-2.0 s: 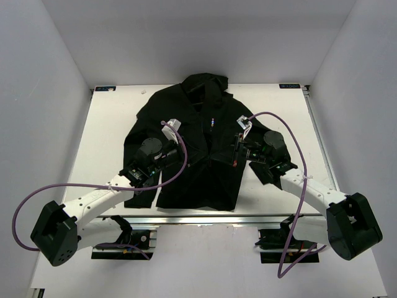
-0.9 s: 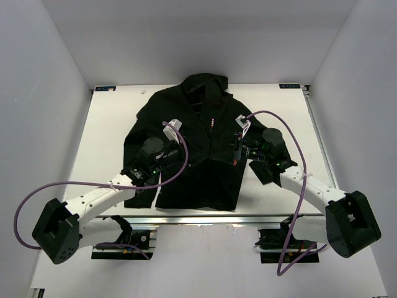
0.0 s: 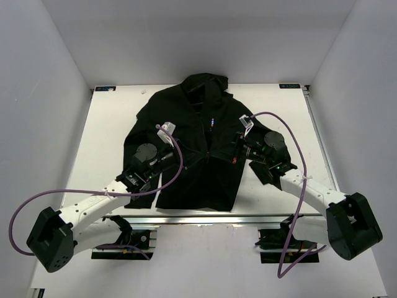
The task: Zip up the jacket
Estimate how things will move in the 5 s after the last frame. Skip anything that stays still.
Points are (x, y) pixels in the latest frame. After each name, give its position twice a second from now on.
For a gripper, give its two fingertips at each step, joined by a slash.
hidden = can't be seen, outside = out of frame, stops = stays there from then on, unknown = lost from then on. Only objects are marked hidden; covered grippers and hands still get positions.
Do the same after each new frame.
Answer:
left gripper: (203, 155)/(204, 157) (202, 155)/(203, 158) (202, 159)/(203, 161) (202, 162)/(203, 165) (202, 164)/(203, 167) stops
right gripper: (209, 152)/(209, 155) (208, 152)/(208, 155) (208, 156)/(208, 159) (215, 159)/(216, 164) (218, 163)/(221, 174) (203, 175)/(207, 184) (201, 170)/(204, 177) (200, 170)/(202, 175) (200, 172)/(202, 174) (200, 169)/(202, 171) (199, 157)/(201, 158)

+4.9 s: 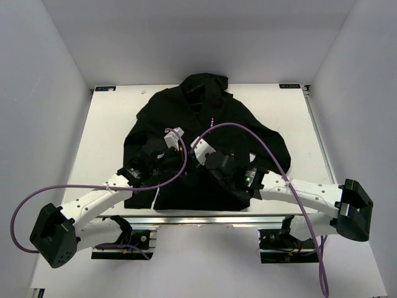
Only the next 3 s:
black hooded jacket: (202, 147) (202, 148) (203, 156) stops
left gripper: (203, 166)/(204, 168) (196, 179)/(195, 182) (177, 210)/(176, 213) (174, 195)/(171, 198) (153, 140)/(143, 145) (128, 123)/(116, 128) (123, 125)/(111, 130)
right gripper: (198, 160)/(200, 161) (210, 132)/(212, 132) (217, 89)/(220, 88) (221, 91)/(225, 91) (245, 107)/(256, 109) (265, 135)/(276, 143) (271, 147)/(282, 156)

